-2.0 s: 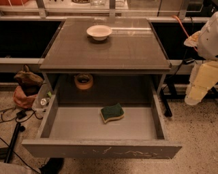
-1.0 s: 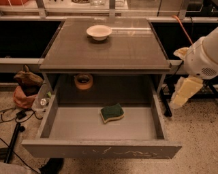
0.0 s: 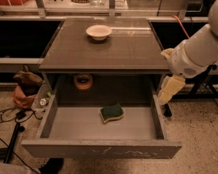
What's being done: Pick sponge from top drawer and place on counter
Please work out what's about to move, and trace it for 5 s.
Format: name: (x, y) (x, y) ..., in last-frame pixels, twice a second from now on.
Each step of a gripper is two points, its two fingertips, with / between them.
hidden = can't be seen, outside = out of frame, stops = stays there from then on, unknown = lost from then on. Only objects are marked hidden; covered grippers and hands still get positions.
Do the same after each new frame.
robot gripper: (161, 103)/(161, 53) (137, 108)/(135, 66) (126, 112)/(123, 73) (121, 115)/(118, 77) (117, 119)/(113, 82) (113, 122)/(109, 88) (111, 124)/(107, 91) (111, 125)/(107, 93) (110, 127)/(106, 95) (108, 124)/(105, 100) (108, 120)/(105, 103)

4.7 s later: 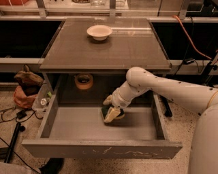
green and yellow sponge: (113, 112) (116, 111) (120, 100) (123, 90) (122, 77) (120, 60) (122, 53) (123, 53) (123, 56) stops
robot gripper: (106, 122)/(104, 103) (109, 119)/(106, 103) (111, 108)/(109, 91) (113, 98)/(111, 80) (112, 86)/(109, 68) (111, 68)/(107, 52) (113, 61)/(110, 45) (114, 60)/(113, 46) (114, 61)/(113, 48) stops

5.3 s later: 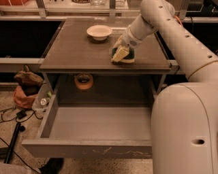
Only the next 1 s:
robot gripper: (114, 61)/(113, 48) (115, 64)/(116, 39) (118, 67)/(118, 37)

